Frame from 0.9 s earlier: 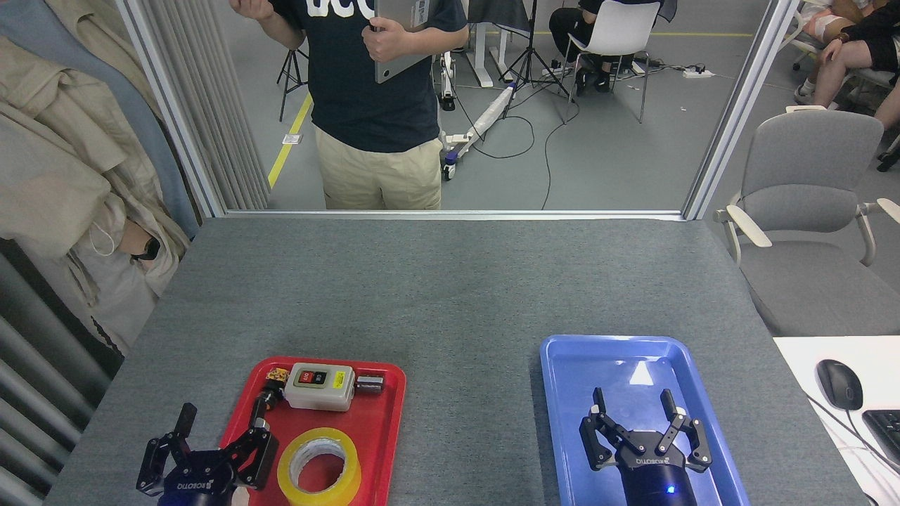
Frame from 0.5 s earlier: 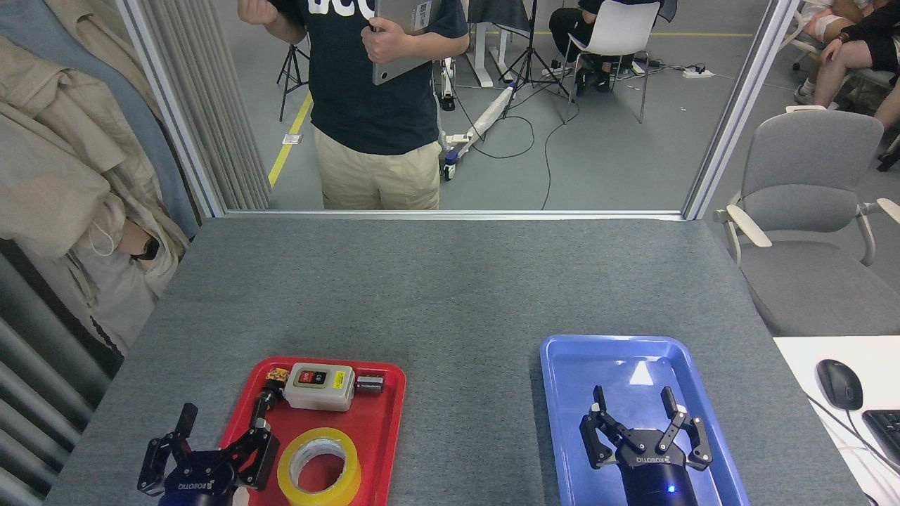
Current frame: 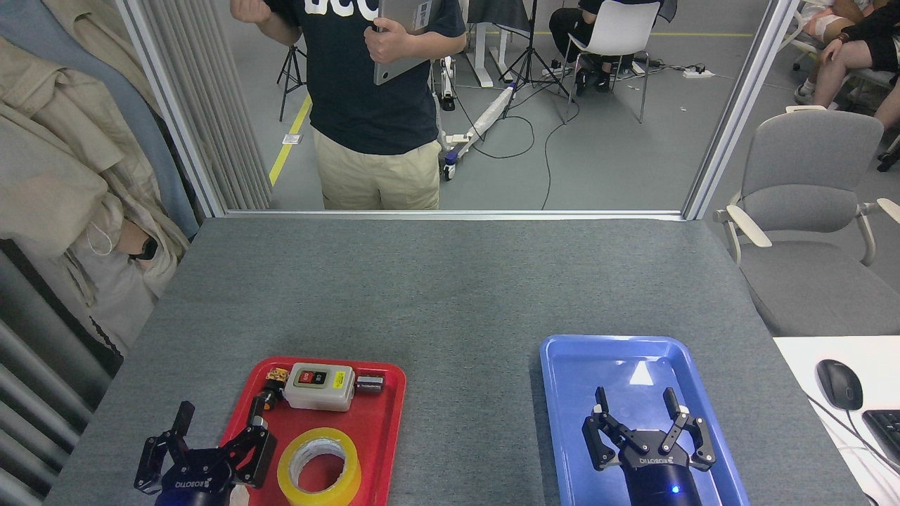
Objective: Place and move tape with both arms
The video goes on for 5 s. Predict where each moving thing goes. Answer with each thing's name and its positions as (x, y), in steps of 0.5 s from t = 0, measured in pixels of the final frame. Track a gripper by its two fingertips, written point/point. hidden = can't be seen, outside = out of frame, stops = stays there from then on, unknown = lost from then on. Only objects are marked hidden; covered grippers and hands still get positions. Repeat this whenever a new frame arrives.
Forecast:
yellow tape roll: (319, 468) (319, 468) (319, 468) (319, 468) (318, 469) (355, 445) (403, 429) (438, 423) (449, 431) (464, 423) (534, 402)
robot's left gripper: (193, 398)/(257, 395) (182, 385)/(244, 381) (254, 417)/(303, 437) (266, 429)/(312, 447) (286, 454)/(288, 455) (339, 421)/(339, 421) (394, 394)/(394, 394) (433, 418)/(433, 418) (440, 422)/(440, 422) (415, 405)/(416, 406) (338, 360)/(344, 355)
robot's right gripper: (662, 389)/(600, 390) (662, 389)/(600, 389) (663, 389)/(600, 390) (661, 390)/(599, 391) (660, 393)/(598, 394) (657, 392)/(595, 396) (584, 402)/(536, 440) (514, 425)/(475, 485) (447, 457)/(438, 472) (444, 467)/(444, 467) (516, 397)/(516, 397)

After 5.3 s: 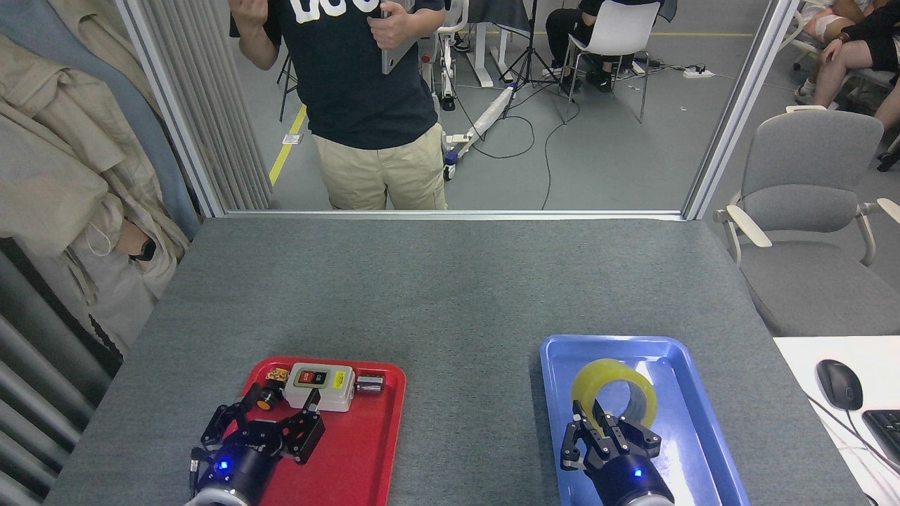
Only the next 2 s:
yellow tape roll: (615, 398) (644, 434) (638, 438) stops
robot's left gripper: (264, 382)/(318, 387) (249, 396)/(306, 394) (249, 386)/(306, 383) (244, 382)/(302, 378) (244, 378)/(303, 376)
robot's right gripper: (580, 404)/(580, 404) (643, 442)/(585, 444) (666, 394)/(605, 393) (667, 371)/(605, 372) (662, 379)/(601, 381)

